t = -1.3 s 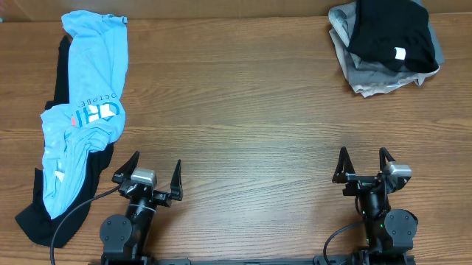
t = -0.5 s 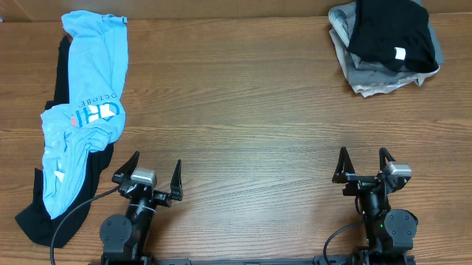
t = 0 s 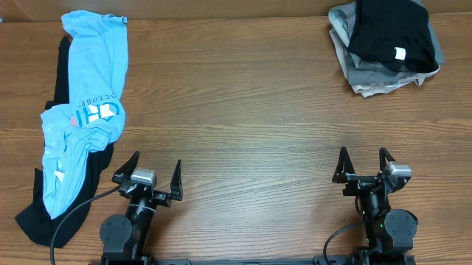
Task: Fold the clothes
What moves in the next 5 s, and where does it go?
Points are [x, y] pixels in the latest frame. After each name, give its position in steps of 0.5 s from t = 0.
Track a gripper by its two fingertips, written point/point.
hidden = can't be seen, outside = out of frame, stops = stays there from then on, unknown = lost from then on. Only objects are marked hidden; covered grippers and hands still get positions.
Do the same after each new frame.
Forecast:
light blue T-shirt: [86, 109] [86, 109] [86, 109] [86, 109] [86, 109] [86, 109] [86, 109] [85, 109] [98, 86] [147, 77] [237, 98]
robot's left gripper: [140, 153]/[179, 160] [140, 153]/[179, 160] [137, 149]/[177, 157] [122, 136]/[168, 146] [120, 105]/[165, 118] [95, 106]/[132, 106] [72, 138]/[102, 132] [88, 138]/[93, 137] [87, 112]/[88, 112] [165, 71]/[165, 71] [263, 89]/[263, 89]
robot's right gripper: [344, 149]/[381, 150] [344, 149]/[382, 150] [338, 148]/[377, 143] [342, 141]/[383, 129] [329, 101]/[365, 91] [305, 100]/[331, 95] [303, 101]/[328, 97] [303, 101]/[328, 97] [303, 101]/[328, 97] [318, 96]/[339, 98] [361, 103]/[379, 116]

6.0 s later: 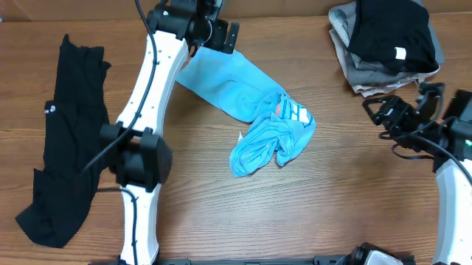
light blue T-shirt: [254, 112] [254, 112] [254, 112] [254, 111] [253, 110] [251, 110] [244, 106] [237, 103] [232, 100] [236, 94] [232, 91]
robot's left gripper: [202, 31]/[234, 40] [199, 56]/[228, 60] [199, 40]/[227, 45] [190, 44]/[212, 47] [202, 46]/[203, 46] [197, 45]/[197, 45] outside [197, 0]/[197, 0] [195, 1]/[195, 1] outside outside
robot's right gripper: [361, 105]/[380, 119] [347, 107]/[370, 119] [347, 106]/[370, 118] [346, 107]/[368, 119] [346, 105]/[368, 117] [347, 103]/[367, 114] [327, 103]/[346, 110] [272, 122]/[296, 120] [257, 139]/[277, 136] [296, 129]/[296, 129] [333, 122]/[333, 122]

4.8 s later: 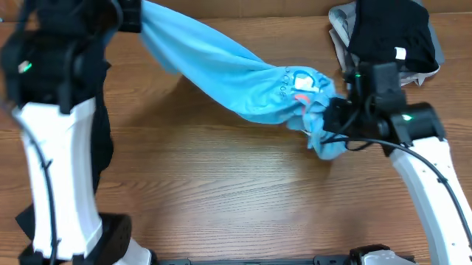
light blue T-shirt: [243, 82] [220, 103] [206, 121] [169, 134] [177, 138] [177, 138] [179, 137] [187, 130] [216, 102] [226, 130] [229, 188]
robot's left gripper: outside outside outside [92, 13]/[92, 13] [114, 18]/[114, 18] [114, 17]/[115, 17] [116, 17]/[116, 17] [114, 10]/[115, 10] outside outside outside
robot's right gripper: [328, 120]/[329, 120] [343, 132]/[344, 132] [335, 143]/[352, 146] [324, 136]/[343, 140] [251, 121]/[272, 116] [239, 134]/[258, 125] [229, 138]/[238, 132] [260, 117]/[260, 117] [334, 65]/[334, 65] [445, 81]/[446, 81] [460, 108]/[460, 108]

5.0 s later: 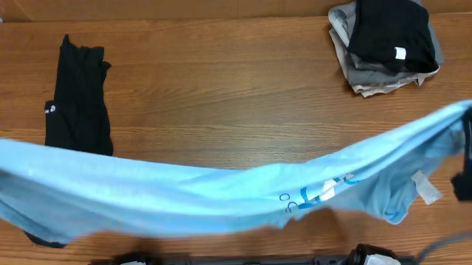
light blue T-shirt: [229, 188] [223, 125] [231, 36] [235, 18] [231, 77] [235, 93] [237, 109] [237, 121] stops
robot's left gripper: outside outside outside outside [91, 75]/[91, 75] [96, 108]/[97, 108] [118, 157]/[118, 157] [112, 164]/[138, 155] [107, 122]/[140, 114] [122, 146]/[147, 139] [129, 147]/[153, 141]
robot's right gripper: [460, 108]/[460, 108] [396, 6]/[396, 6] outside outside [346, 56]/[346, 56] [356, 78]/[356, 78] [348, 156]/[350, 157] [336, 168]/[356, 177] [333, 126]/[355, 132] [328, 132]/[350, 138] [324, 121]/[345, 125]

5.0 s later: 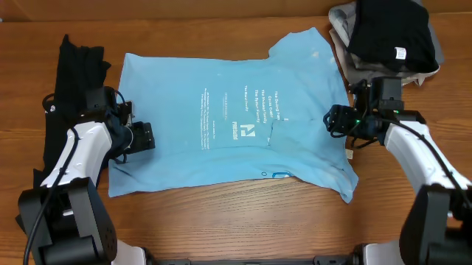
robot's left gripper: [129, 147]/[153, 141] [130, 147]/[154, 140] [129, 146]/[153, 139] [129, 145]/[153, 139] [128, 144]/[152, 137] [117, 125]/[141, 118] [107, 133]/[134, 125] [114, 156]/[142, 144] [120, 161]/[137, 154] [111, 176]/[125, 168] [106, 174]/[119, 164]
robot's right gripper: [324, 121]/[345, 125] [323, 120]/[342, 124] [329, 121]/[342, 123] [334, 123]/[338, 124] [339, 123]/[339, 123] [353, 125]/[353, 125] [361, 150]/[362, 150] [361, 161]/[362, 161] stops

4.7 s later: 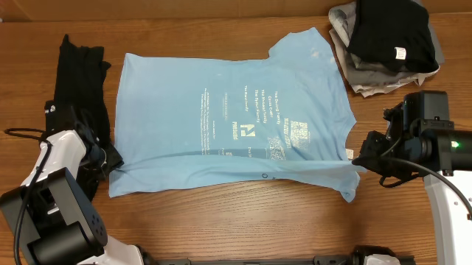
robot's left gripper: [105, 176]/[119, 167] [108, 170]/[116, 164] [108, 162]/[108, 162] [74, 119]/[74, 119] [69, 137]/[69, 137] [73, 153]/[74, 153] [85, 146]/[85, 146] [104, 131]/[104, 131] [112, 124]/[112, 124] [95, 128]/[128, 117] [72, 53]/[113, 47]
robot's right gripper: [361, 159]/[362, 159] [361, 158]/[362, 158] [361, 155]/[362, 155] [370, 153]/[370, 153] [382, 163]/[382, 163] [374, 158]/[374, 158] [358, 118]/[358, 118] [348, 103]/[348, 103] [344, 105]/[344, 105] [332, 108]/[352, 111] [333, 69]/[362, 71]

